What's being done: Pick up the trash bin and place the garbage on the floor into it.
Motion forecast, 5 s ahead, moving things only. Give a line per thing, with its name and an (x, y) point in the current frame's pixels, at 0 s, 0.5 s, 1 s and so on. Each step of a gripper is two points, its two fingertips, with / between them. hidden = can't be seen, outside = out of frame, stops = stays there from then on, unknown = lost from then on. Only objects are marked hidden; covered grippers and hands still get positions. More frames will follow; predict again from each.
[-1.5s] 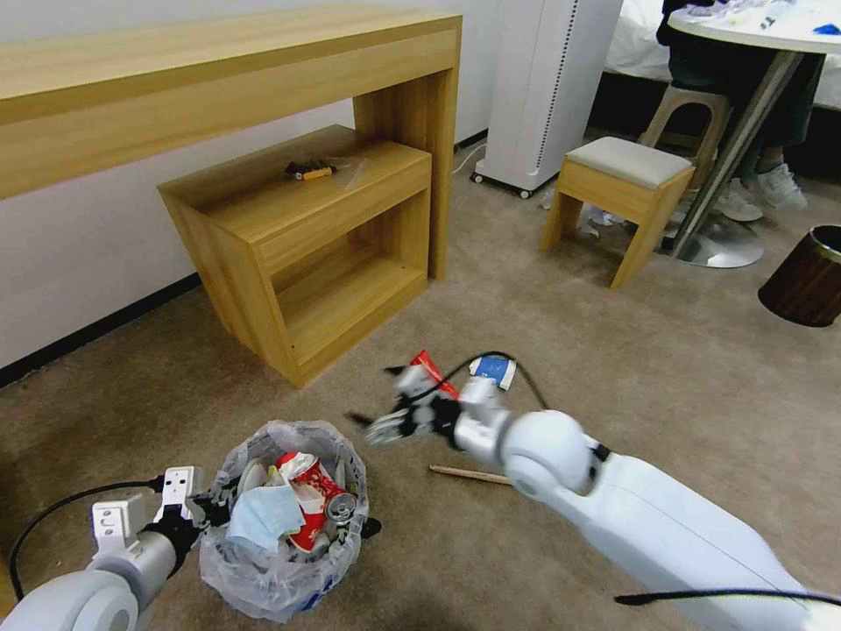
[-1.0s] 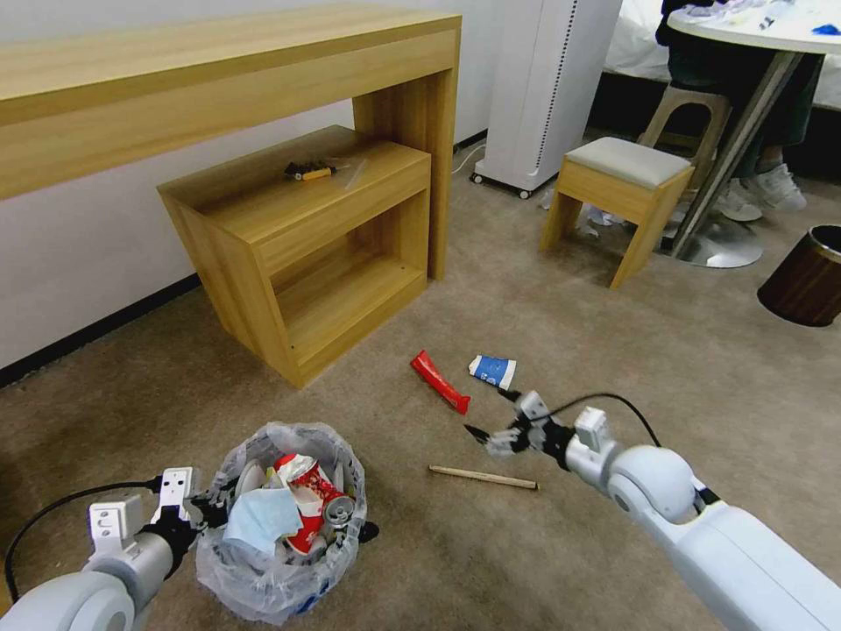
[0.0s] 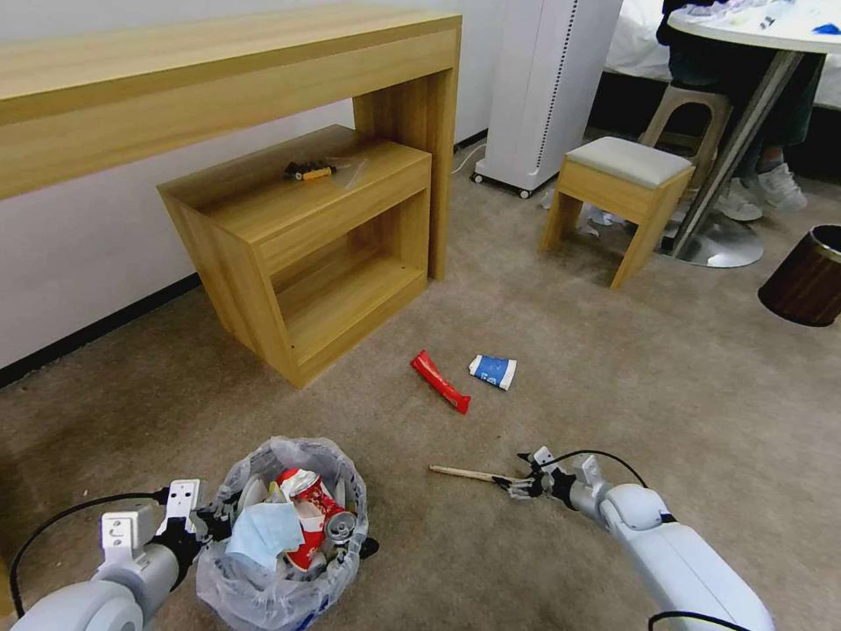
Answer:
wrapped wooden chopsticks: (484, 477) (484, 478) (484, 479) (484, 480) (475, 439) (467, 399) (431, 351) (275, 383) (222, 455) (223, 477) (230, 484)
robot's right gripper: (520, 457)/(495, 479) (496, 456)/(476, 472) (487, 466)/(471, 479) (483, 474)/(469, 485) (478, 482)/(473, 487) (481, 463)/(480, 463) (436, 350)/(436, 350) (258, 375)/(258, 375) (215, 469)/(215, 469) (222, 485)/(222, 485) (215, 492)/(214, 493)

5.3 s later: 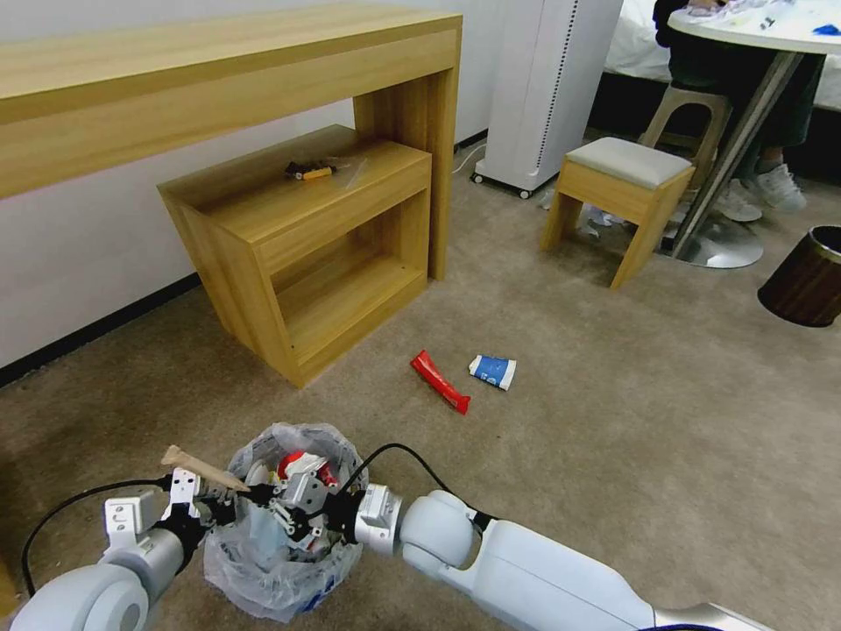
trash bin with plastic liner: (286, 521) (288, 519) (288, 518) (288, 518) (289, 520) (289, 523) (290, 526) (287, 528) (284, 530) (276, 535) (270, 539)
wrapped wooden chopsticks: (250, 490) (260, 488) (279, 481) (277, 483) (278, 486) (279, 488) (280, 490) (277, 494) (275, 497) (267, 503) (261, 508)
red wrapper: (440, 383) (440, 383) (440, 383) (440, 383) (441, 386) (441, 390) (442, 394) (446, 434) (451, 473) stops
blue and white paper cup: (493, 372) (493, 372) (493, 372) (493, 372) (494, 375) (494, 379) (495, 383) (504, 419) (513, 455) stops
robot's left gripper: (244, 481)/(244, 481) (245, 480)/(246, 480) (245, 478)/(245, 478) (245, 477)/(245, 477) (243, 479)/(244, 479) (245, 478)/(245, 478) (247, 484)/(247, 484) (247, 485)/(247, 485) (242, 489)/(242, 489) (229, 501)/(229, 501) (228, 501)/(228, 501)
robot's right gripper: (242, 494)/(242, 494) (257, 492)/(257, 492) (277, 464)/(263, 488) (288, 436)/(253, 491) (413, 373)/(369, 409) (589, 407)/(537, 421) (598, 412)/(545, 424) (590, 421)/(538, 434) (571, 434)/(525, 448) (488, 446)/(456, 470) (470, 459)/(442, 481)

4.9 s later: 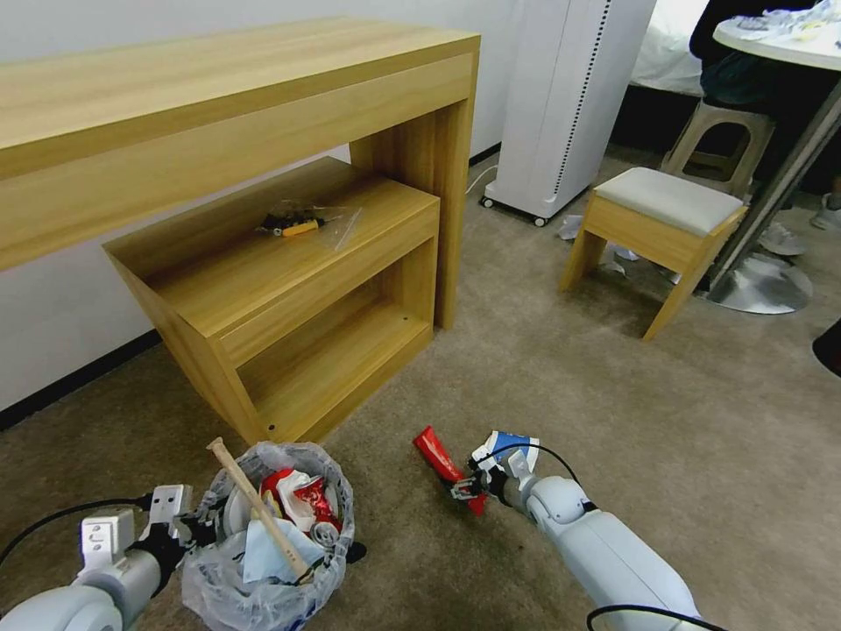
wrapped wooden chopsticks: (260, 509) (263, 504) (264, 503) (265, 503) (265, 502) stops
red wrapper: (449, 471) (448, 471) (445, 444) (441, 413) (427, 386) (265, 425) (244, 473) (254, 504) (255, 514) stops
robot's right gripper: (473, 459)/(443, 481) (448, 461)/(434, 473) (442, 471)/(436, 475) (438, 455)/(436, 456) (417, 379)/(416, 381) (252, 414)/(250, 417) (233, 483)/(231, 485) (255, 475)/(233, 502) (308, 419)/(264, 470) (456, 385)/(417, 422) (540, 430)/(510, 461)

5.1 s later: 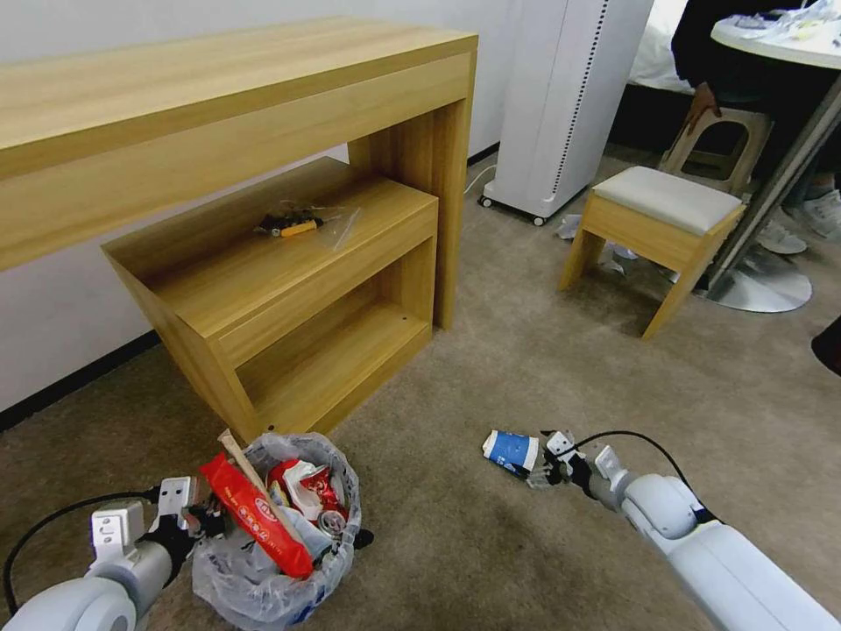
blue and white paper cup: (511, 454) (510, 452) (501, 446) (492, 447) (490, 445) (489, 441) (491, 435) (495, 429) (499, 384) (432, 423) (365, 463)
robot's right gripper: (543, 434)/(513, 466) (559, 442)/(533, 474) (537, 432)/(513, 466) (518, 434)/(493, 467) (526, 433)/(502, 466) (516, 424)/(496, 456) (515, 431)/(504, 448) (514, 440)/(514, 440) (521, 396)/(521, 397) (364, 403)/(364, 404) (324, 492)/(324, 492)

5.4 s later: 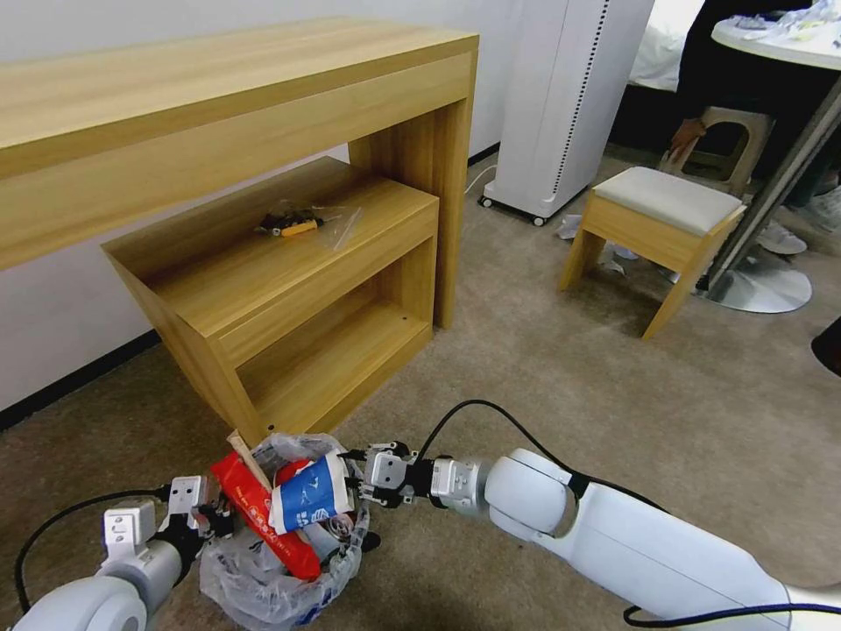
trash bin with plastic liner: (285, 531) (285, 530) (285, 529) (284, 528) (280, 530) (268, 530) (251, 523) (242, 525) (235, 525) stops
wrapped wooden chopsticks: (275, 498) (271, 496) (270, 492) (272, 489) (269, 491) (256, 493) (236, 490) (223, 493) stops
red wrapper: (265, 517) (264, 517) (263, 516) (263, 514) (259, 517) (246, 518) (226, 509) (214, 513) (206, 509) stops
blue and white paper cup: (311, 494) (307, 497) (312, 499) (324, 500) (322, 501) (309, 498) (285, 484) (273, 485) (261, 482) stops
robot's left gripper: (241, 492)/(242, 492) (243, 490)/(243, 490) (241, 487)/(242, 487) (239, 488)/(239, 488) (237, 490)/(237, 490) (227, 494)/(227, 494) (198, 500)/(198, 500) (186, 510)/(186, 510) (171, 518)/(190, 511) (151, 524)/(200, 504) (118, 510)/(178, 490)
robot's right gripper: (341, 459)/(337, 479) (333, 438)/(318, 493) (347, 418)/(327, 484) (356, 424)/(330, 488) (389, 369)/(350, 421) (527, 369)/(477, 399) (604, 393)/(546, 419) (592, 391)/(535, 416) (585, 387)/(528, 413) (581, 388)/(525, 413) (580, 382)/(524, 406)

